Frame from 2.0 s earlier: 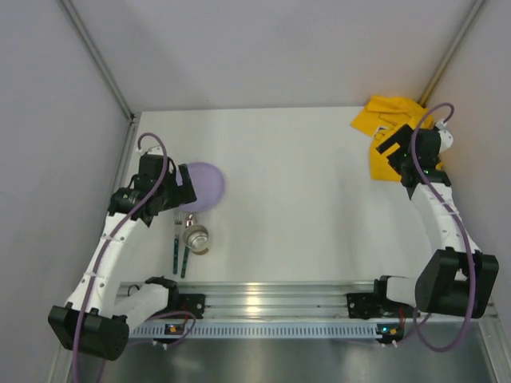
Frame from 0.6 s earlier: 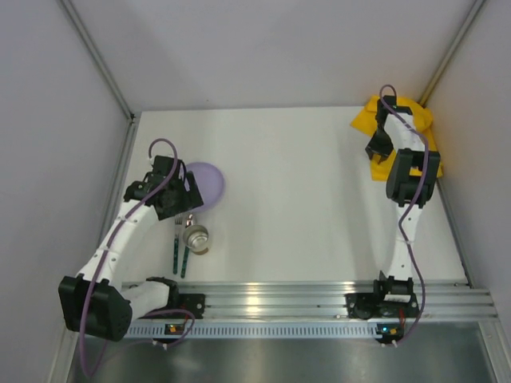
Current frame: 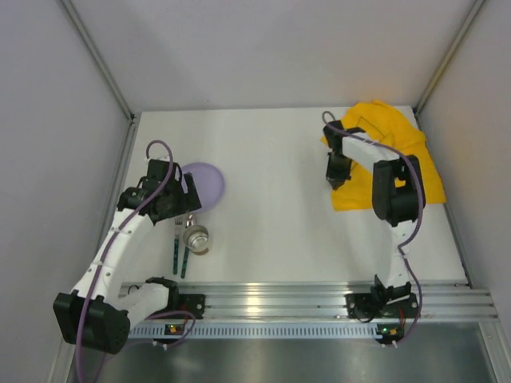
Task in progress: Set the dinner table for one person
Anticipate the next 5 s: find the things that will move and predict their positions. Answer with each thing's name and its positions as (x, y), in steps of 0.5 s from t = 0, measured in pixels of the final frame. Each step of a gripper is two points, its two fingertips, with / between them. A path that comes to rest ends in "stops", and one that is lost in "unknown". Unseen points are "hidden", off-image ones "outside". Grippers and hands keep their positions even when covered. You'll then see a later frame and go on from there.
yellow cloth placemat: (385, 160) (352, 195) (345, 202) (345, 202) (337, 204) (311, 211) (310, 202) (307, 205) (302, 207) stops
robot's left gripper: (173, 213)/(199, 205) (190, 210)/(215, 204) (260, 180)/(285, 180) (274, 173)/(298, 171) (294, 165)/(294, 165) (239, 187)/(239, 187) (228, 220)/(228, 220) (218, 237)/(240, 232) (221, 219)/(248, 214) (234, 199)/(259, 197) (224, 196)/(243, 192)
robot's right gripper: (335, 188)/(336, 188) (331, 233)/(361, 238) (331, 229)/(362, 234) (335, 237)/(366, 243) (335, 238)/(366, 243) (323, 245)/(351, 250) (335, 209)/(360, 218) (340, 214)/(367, 220) (325, 205)/(354, 211) (329, 246)/(356, 253) (334, 249)/(337, 249)

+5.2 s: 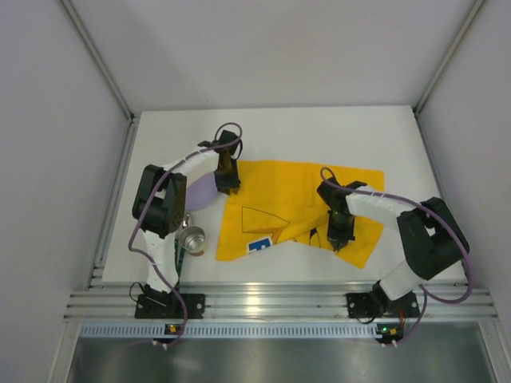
purple plate: (194, 186) (193, 186) (180, 187) (180, 187) (180, 187) (182, 183) (186, 177) (198, 173) (239, 168) (315, 164) (330, 169)
robot's left gripper: (230, 193)/(236, 192) (224, 186)/(224, 186) (213, 186)/(232, 181) (197, 177)/(220, 170) (147, 205)/(168, 191) (156, 213)/(168, 202) (163, 191)/(163, 191) (171, 179)/(171, 179) (182, 192)/(200, 182) (165, 192)/(189, 178) (162, 207)/(185, 194)
robot's right gripper: (337, 249)/(337, 249) (350, 250)/(350, 250) (339, 248)/(368, 249) (325, 201)/(354, 201) (304, 185)/(330, 185) (306, 180)/(333, 180) (279, 185)/(304, 186) (217, 171)/(237, 177) (234, 179)/(236, 180) (329, 174)/(331, 175) (347, 178)/(363, 187)

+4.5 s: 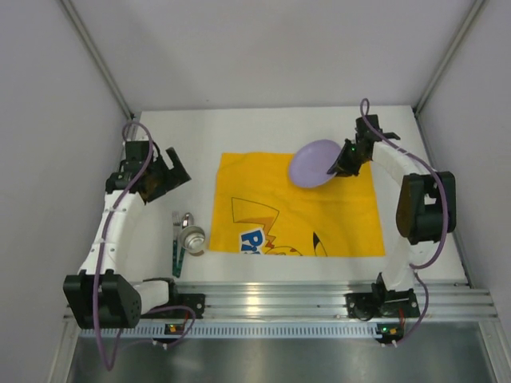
purple plate: (315, 164) (330, 169) (339, 172) (339, 172) (338, 171) (326, 168) (299, 178) (288, 214) stops
robot's left gripper: (165, 192)/(189, 178) (162, 207)/(185, 194) (164, 212)/(188, 198) (168, 212)/(191, 199) (169, 213)/(191, 200) (168, 215)/(191, 202) (168, 215)/(190, 202) (168, 213)/(191, 200) (165, 215)/(189, 202) (148, 223)/(174, 208) (145, 221)/(171, 206)
robot's right gripper: (329, 174)/(331, 175) (347, 178)/(363, 187) (323, 177)/(347, 183) (353, 179)/(375, 189) (357, 185)/(367, 190) (360, 180)/(360, 180) (317, 194)/(318, 195) (305, 211)/(327, 217) (246, 208)/(269, 206) (198, 242)/(218, 237) (201, 235)/(208, 233)

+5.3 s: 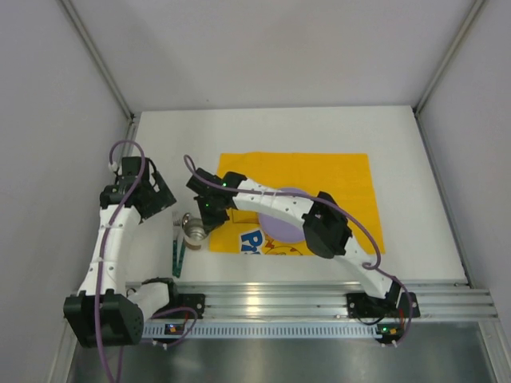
metal cup: (195, 233) (324, 138) (341, 158) (344, 165) (344, 165) (344, 165) (344, 165) (344, 165) (344, 165) hidden (344, 165)
green-handled spoon: (183, 244) (183, 244) (183, 244) (183, 244) (188, 223) (193, 202) (200, 180) (222, 164) (234, 165) (316, 161) (344, 199)
robot's left gripper: (142, 220)/(168, 204) (162, 231)/(186, 217) (174, 243)/(195, 226) (176, 246)/(194, 232) (180, 241)/(191, 234) (184, 226)/(186, 225) (196, 170)/(198, 169) (219, 155)/(221, 154) (210, 165)/(223, 158) (166, 192)/(192, 179) (162, 213)/(188, 200)
robot's right gripper: (207, 230)/(208, 230) (334, 143)/(335, 143) (353, 162)/(354, 162) (346, 168)/(363, 174) (349, 167)/(366, 174) (351, 172)/(369, 180) (266, 179)/(284, 178) (222, 196)/(236, 195) (223, 202)/(224, 202) (308, 189)/(309, 189) (337, 232)/(338, 232)

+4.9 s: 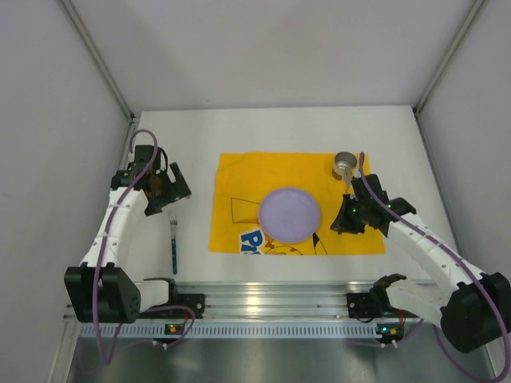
green-handled spoon: (344, 199) (343, 204) (346, 214) stops
green-handled fork: (173, 242) (173, 242) (173, 242) (173, 242) (181, 239) (204, 210) (234, 190) (236, 205) stops
robot's left gripper: (162, 210)/(187, 197) (163, 218)/(188, 205) (162, 221)/(188, 208) (156, 235)/(179, 221) (177, 233)/(179, 232) (175, 219)/(178, 218) (233, 174)/(236, 174) (226, 196)/(249, 197) (182, 179)/(210, 176) (166, 200)/(191, 197) (166, 190)/(191, 187)
robot's right gripper: (333, 227)/(334, 227) (338, 232)/(339, 232) (336, 230)/(349, 232) (339, 207)/(352, 209) (342, 205)/(355, 208) (345, 195)/(366, 199) (345, 186)/(374, 192) (352, 194)/(383, 201) (356, 185)/(386, 192) (358, 187)/(386, 193) (351, 192)/(378, 197)

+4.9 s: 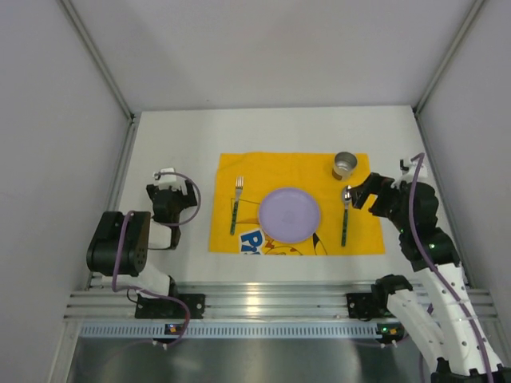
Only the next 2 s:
robot's right gripper: (352, 189)/(379, 194) (357, 200)/(387, 200) (345, 177)/(372, 174) (352, 181)/(380, 179) (353, 179)/(381, 178)

